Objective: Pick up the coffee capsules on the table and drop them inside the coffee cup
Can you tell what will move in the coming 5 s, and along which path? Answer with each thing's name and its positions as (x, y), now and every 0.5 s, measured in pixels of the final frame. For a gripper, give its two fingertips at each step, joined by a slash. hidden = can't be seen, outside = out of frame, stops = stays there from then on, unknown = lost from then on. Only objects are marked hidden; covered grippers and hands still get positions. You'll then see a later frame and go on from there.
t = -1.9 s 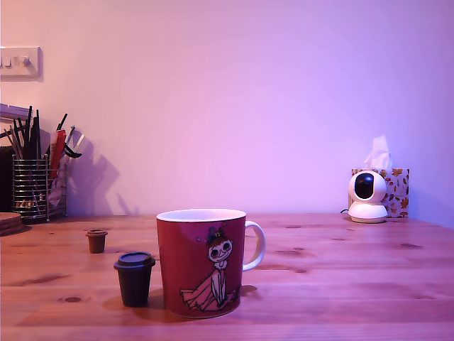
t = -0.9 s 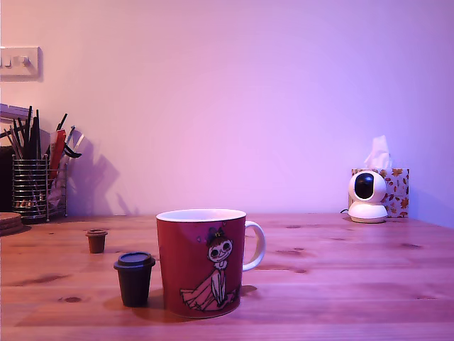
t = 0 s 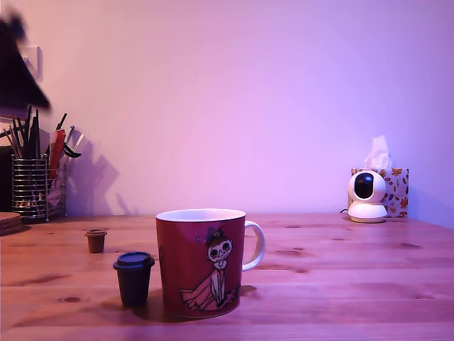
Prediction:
small brown coffee capsule: (96, 241) (96, 241) (96, 241) (96, 241) (96, 241) (96, 241) (96, 241) (96, 241) (96, 241) (96, 241) (100, 217)
gripper: (25, 107)/(45, 105) (49, 163)/(80, 162) (62, 201)/(90, 199) (62, 239)/(91, 237) (75, 248)/(106, 248) (81, 243)/(110, 242) (92, 246)/(119, 245) (97, 246)/(114, 247) (101, 246)/(111, 246) (101, 246)/(110, 246) (106, 232)/(115, 232)

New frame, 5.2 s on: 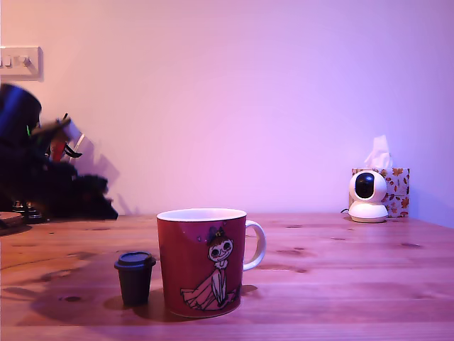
small brown coffee capsule: (101, 207) (98, 167) (117, 134) (144, 104) (187, 111) (204, 160) hidden hidden hidden hidden hidden
gripper: (108, 220)/(116, 219) (103, 178)/(111, 177) (121, 145)/(129, 143) (155, 121)/(163, 118) (193, 119)/(200, 115) (212, 180)/(221, 178) (196, 201)/(205, 200) (190, 207)/(199, 206) (181, 213)/(199, 211) (177, 213)/(205, 210) (196, 201)/(204, 200)

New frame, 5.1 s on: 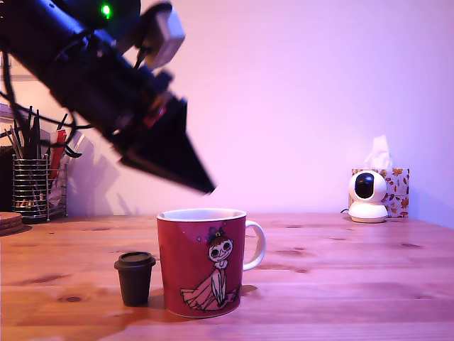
gripper: (209, 191)/(213, 190) (231, 170)/(231, 170) (197, 100)/(197, 100) (132, 120)/(132, 120) (86, 141)/(87, 141) (69, 167)/(69, 167) (40, 197)/(40, 197) (28, 204)/(31, 206) (36, 221)/(44, 226) (85, 230)/(93, 237) (113, 263)/(123, 276)

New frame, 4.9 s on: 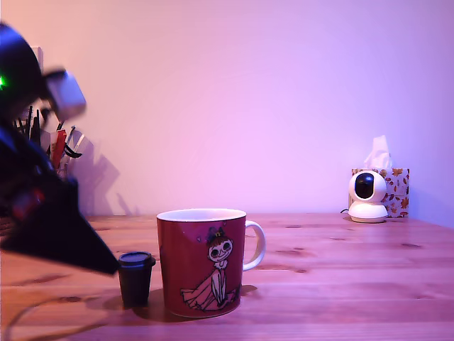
black coffee capsule: (135, 278) (135, 278) (135, 277) (135, 276) (136, 270) (141, 235) (149, 182) (157, 129) (173, 124) (190, 161) (194, 175)
gripper: (108, 257)/(118, 268) (132, 270)/(143, 285) (143, 272)/(155, 288) (145, 279)/(151, 288) (147, 275)/(154, 283) (140, 230)/(148, 237) (141, 156)/(150, 155) (168, 133)/(177, 126) (182, 123)/(192, 113) (191, 182)/(203, 177) (191, 194)/(203, 191)

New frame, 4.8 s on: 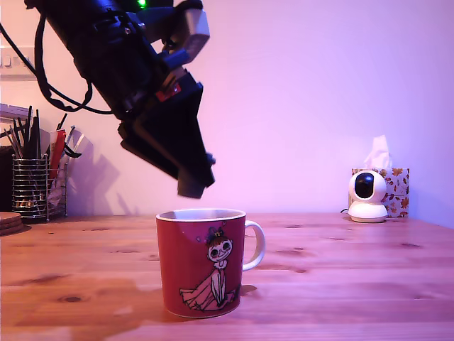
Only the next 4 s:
gripper: (197, 189)/(210, 186) (193, 192)/(205, 190) (195, 192)/(216, 191) (190, 197)/(207, 197) (183, 200)/(185, 200) (156, 48)/(156, 47) (76, 35)/(77, 35) (30, 46)/(31, 46) (10, 26)/(11, 26)

